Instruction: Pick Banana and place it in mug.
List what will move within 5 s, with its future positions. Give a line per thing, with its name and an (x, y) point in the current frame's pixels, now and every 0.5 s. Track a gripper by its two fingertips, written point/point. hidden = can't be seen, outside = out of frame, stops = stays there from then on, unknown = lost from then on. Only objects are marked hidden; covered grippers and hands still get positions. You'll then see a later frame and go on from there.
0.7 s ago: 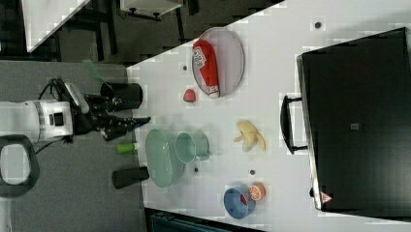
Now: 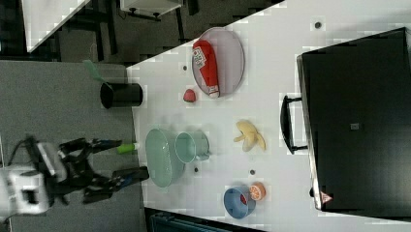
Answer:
peeled yellow toy banana: (249, 135) (249, 135) (249, 135) (249, 135) (249, 135) (237, 137) (225, 138) (198, 137) (160, 144) (140, 149) (152, 150)
black robot gripper: (132, 179)/(121, 142) (180, 166)/(169, 141) (228, 152)/(216, 140) (257, 142)/(246, 139) (263, 138)/(254, 137) (250, 141)/(242, 140) (237, 144)/(230, 142) (209, 143)/(202, 141) (172, 151)/(165, 149) (152, 156)/(144, 154) (161, 156)/(153, 153)

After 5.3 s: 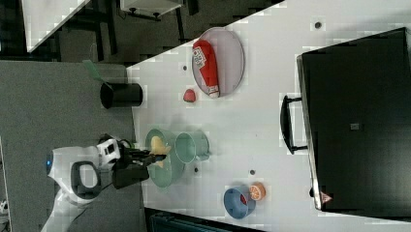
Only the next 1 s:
peeled yellow toy banana: (159, 150) (173, 151) (186, 150)
black robot gripper: (166, 156)/(158, 153) (182, 158)/(174, 154) (183, 158)/(170, 150)

